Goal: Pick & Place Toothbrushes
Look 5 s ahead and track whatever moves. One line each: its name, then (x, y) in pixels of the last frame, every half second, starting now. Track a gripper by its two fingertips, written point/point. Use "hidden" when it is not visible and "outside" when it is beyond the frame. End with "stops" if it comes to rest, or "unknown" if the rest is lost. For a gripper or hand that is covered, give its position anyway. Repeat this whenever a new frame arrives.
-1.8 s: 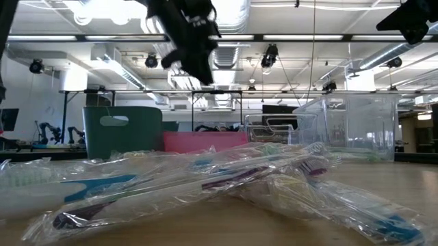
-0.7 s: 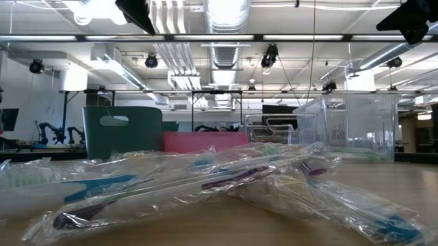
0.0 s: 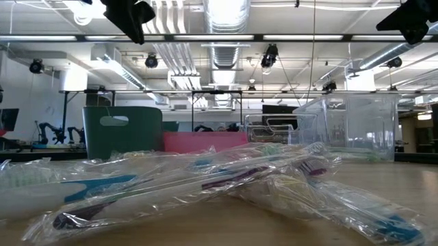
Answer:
robot's left gripper: (140, 43)/(137, 42) (121, 38)/(117, 37) (86, 60)/(82, 59) (53, 66)/(52, 66) (100, 38)/(100, 35) (85, 87)/(95, 76) outside outside outside outside outside

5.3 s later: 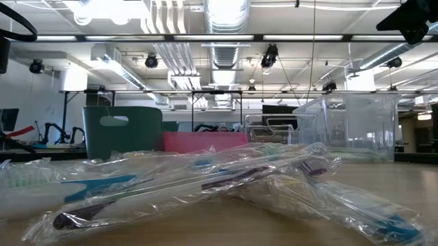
wrapped purple and white toothbrush: hidden hidden (45, 77) (107, 5) (133, 4) (171, 10) (244, 38) (249, 33) (216, 61) (168, 53) (154, 66)
robot's left gripper: outside outside (65, 64)/(67, 62) outside outside outside (269, 20)/(271, 19) (261, 24)/(260, 26) (214, 59)/(212, 61) (169, 53)/(166, 54) (152, 67)/(150, 68)

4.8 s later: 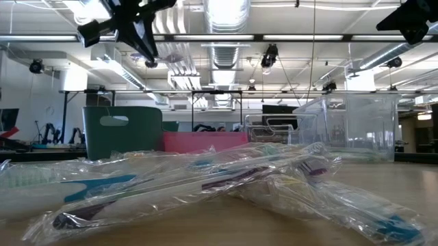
wrapped purple and white toothbrush: (156, 58) (151, 79) (140, 87) hidden hidden hidden hidden hidden hidden hidden hidden
robot's left gripper: (156, 58)/(153, 60) (150, 77)/(148, 78) (135, 84)/(133, 85) (132, 102)/(130, 102) (131, 121)/(129, 121) (135, 135)/(133, 135) (135, 144)/(132, 144) (137, 143)/(132, 143) (146, 132)/(141, 133) (160, 102)/(154, 103) (164, 61)/(159, 63)

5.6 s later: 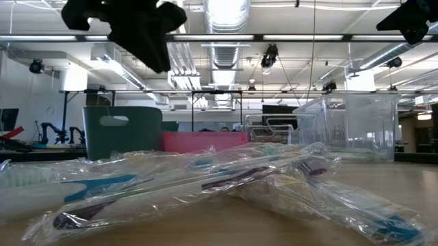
wrapped green and white toothbrush: (147, 166) (147, 166) (147, 166) (147, 166) (147, 166) (147, 166) (147, 166) (147, 166) (147, 166) (149, 169) (157, 162)
wrapped blue and white toothbrush: (72, 191) (72, 191) (72, 191) (72, 191) (72, 191) (72, 191) (75, 192) (76, 193) (76, 193) (90, 196) (126, 202)
wrapped purple and white toothbrush: (188, 189) (188, 189) (188, 189) (188, 189) (188, 189) (188, 189) (190, 189) (191, 189) (191, 189) (202, 191) (235, 196)
wrapped teal and white toothbrush: (335, 203) (335, 203) (335, 203) (335, 203) (335, 203) (335, 203) (335, 203) (335, 203) (335, 203) (342, 202) (370, 200)
robot's left gripper: (166, 70)/(160, 71) (165, 123)/(148, 129) (174, 117)/(153, 124) (180, 108)/(157, 117) (172, 108)/(146, 117) (151, 165)/(126, 172) (154, 161)/(130, 168) (141, 158)/(117, 163) (144, 178)/(121, 183) (137, 181)/(124, 184) (134, 179)/(127, 180)

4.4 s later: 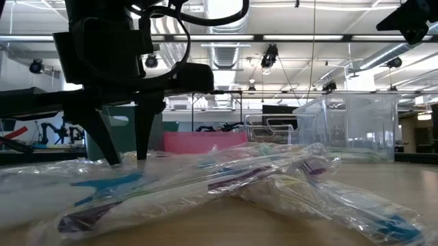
wrapped green and white toothbrush: (149, 168) (152, 172) (179, 120) (178, 106) (225, 69) (290, 22) (269, 12) (234, 5) (196, 3) (220, 4) (230, 4)
wrapped blue and white toothbrush: (81, 194) (127, 202) (122, 202) stops
wrapped purple and white toothbrush: (193, 190) (236, 195) (231, 199) stops
wrapped teal and white toothbrush: (335, 203) (370, 200) stops
robot's left gripper: (140, 180)/(123, 184) (135, 182)/(128, 184) (155, 135)/(148, 137) (109, 126)/(105, 127) (235, 62)/(233, 63) (305, 36)/(306, 36) (300, 1)/outside outside outside outside outside
robot's right gripper: (376, 30)/(376, 30) (376, 30)/(376, 30) (376, 30)/(376, 30) (376, 30)/(376, 30) (376, 30)/(376, 30) (375, 29)/(375, 29) outside (326, 2)/(326, 2) (308, 12)/(308, 12) (290, 10)/(289, 17) outside/(264, 13)

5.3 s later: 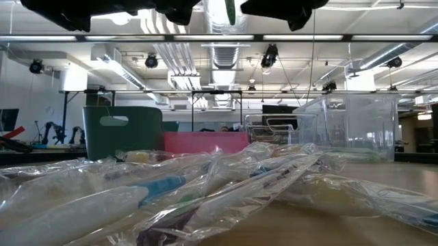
wrapped green and white toothbrush: (230, 4) (230, 4) (231, 4) (242, 5) (273, 8) (290, 18) (299, 38) (313, 62) (324, 82) (334, 99) (333, 104)
robot's left gripper: outside outside outside outside (202, 25)/(194, 12) (202, 29)/(194, 16) stops
robot's right gripper: outside/(243, 8) (215, 8)/(218, 16) (219, 7)/(219, 8) (227, 11)/(227, 12) (276, 24)/(277, 24) (301, 36)/(302, 35) (316, 59)/(316, 59) (330, 75)/(330, 75) (346, 94)/(347, 94) (360, 113)/(361, 113) (357, 115)/(357, 115)

